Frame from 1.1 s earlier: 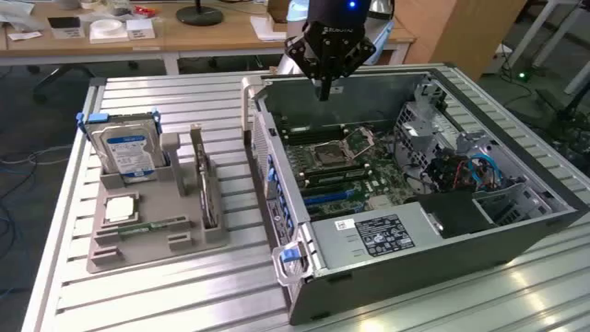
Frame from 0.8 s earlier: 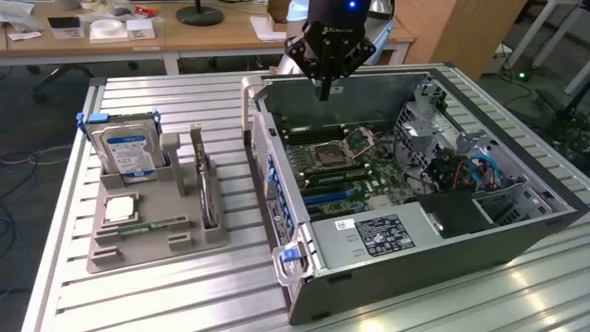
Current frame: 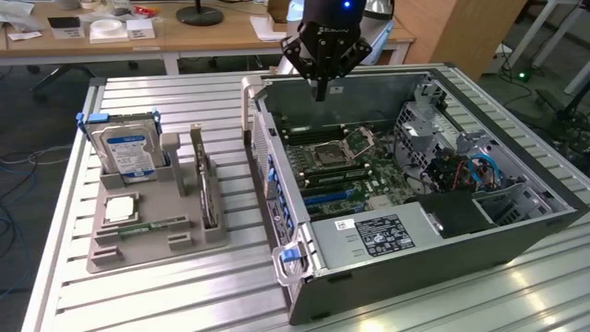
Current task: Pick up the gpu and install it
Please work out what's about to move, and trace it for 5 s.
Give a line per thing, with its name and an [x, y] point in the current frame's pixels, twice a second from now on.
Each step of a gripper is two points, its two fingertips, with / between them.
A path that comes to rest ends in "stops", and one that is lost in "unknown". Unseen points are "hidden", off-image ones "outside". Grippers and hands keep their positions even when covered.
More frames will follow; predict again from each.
gripper: [317, 98]/[317, 98] [312, 98]/[312, 98] [306, 99]/[306, 99] [300, 99]/[300, 99] [294, 100]/[294, 100] [288, 101]/[288, 101] [282, 102]/[282, 102] [274, 102]/[274, 102] [265, 104]/[265, 104] [255, 105]/[255, 105] [245, 106]/[245, 106]

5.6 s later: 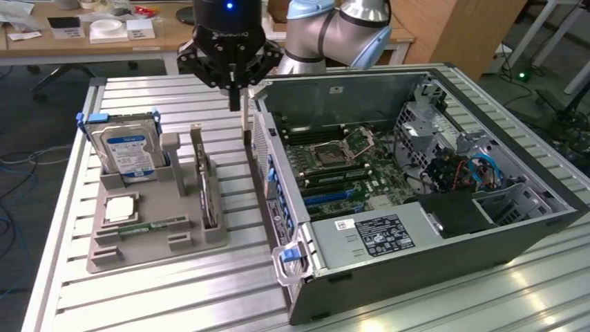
gripper: [234, 108]/[234, 108] [224, 109]/[224, 109] [215, 110]/[215, 110] [205, 111]/[205, 111] [195, 113]/[195, 113] [185, 114]/[185, 114] [175, 116]/[175, 116] [172, 116]/[171, 116] [171, 116]/[171, 116] [172, 116]/[171, 116] [177, 116]/[166, 116]

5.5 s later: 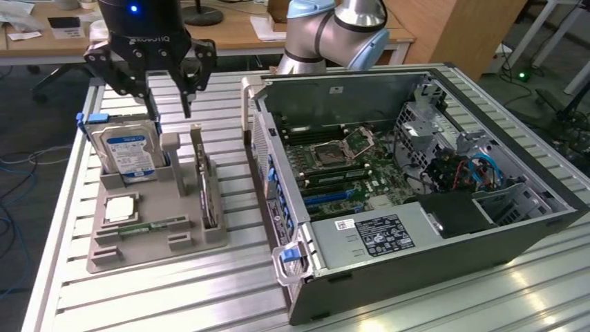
gripper: [184, 115]/[158, 116] [190, 114]/[151, 116] [192, 116]/[150, 119] [193, 118]/[152, 122] [193, 122]/[154, 126] [195, 126]/[155, 130] [197, 131]/[159, 135] [201, 135]/[163, 139] [204, 139]/[166, 143] [206, 144]/[168, 148] [207, 149]/[170, 154]

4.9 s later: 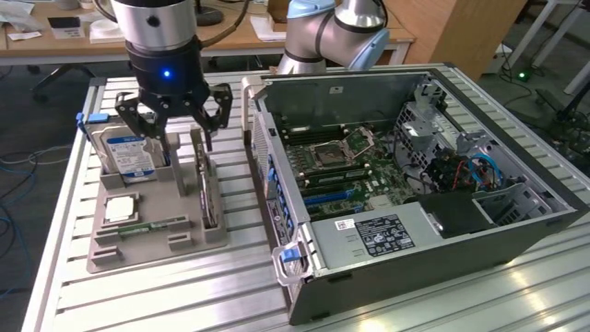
gripper: [207, 148]/[170, 153] [209, 152]/[172, 157] [210, 156]/[174, 161] [212, 160]/[176, 165] [213, 164]/[178, 168] [214, 168]/[180, 172] [215, 171]/[181, 176] [216, 175]/[183, 179] [217, 178]/[184, 183] [218, 181]/[185, 186] [219, 185]/[186, 189]

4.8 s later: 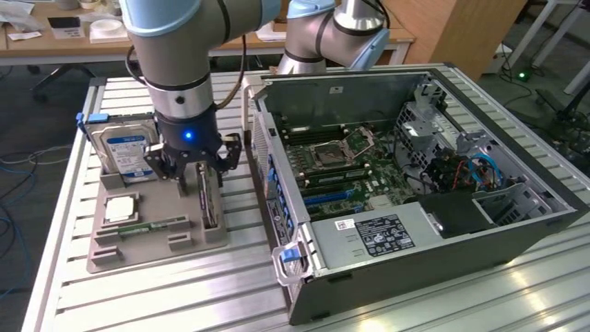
gripper: [218, 183]/[186, 188] [219, 187]/[187, 191] [220, 190]/[188, 194] [221, 191]/[189, 196] [221, 191]/[189, 196] [218, 192]/[192, 196] [215, 193]/[195, 196] [213, 193]/[198, 196] stops

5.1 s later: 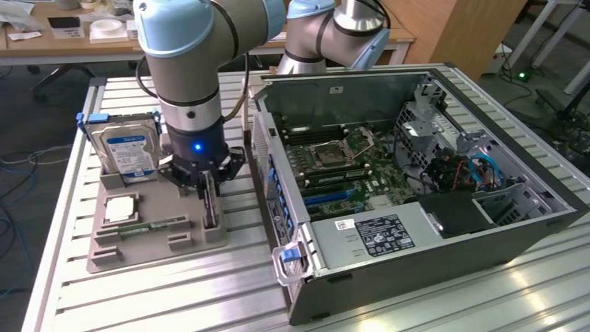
slim graphics card: [205, 180] [205, 180] [205, 180] [205, 180] [205, 180] [205, 180] [204, 178] [203, 171] [201, 164] [199, 156] [198, 150]
gripper: [216, 193]/[201, 195] [215, 193]/[200, 195] [214, 193]/[199, 196] [213, 194]/[200, 196] [212, 194]/[202, 195] [212, 194]/[202, 195] [212, 193]/[201, 195] [211, 187]/[200, 188] [210, 179]/[199, 181] [209, 172]/[197, 173] [207, 163]/[196, 165]

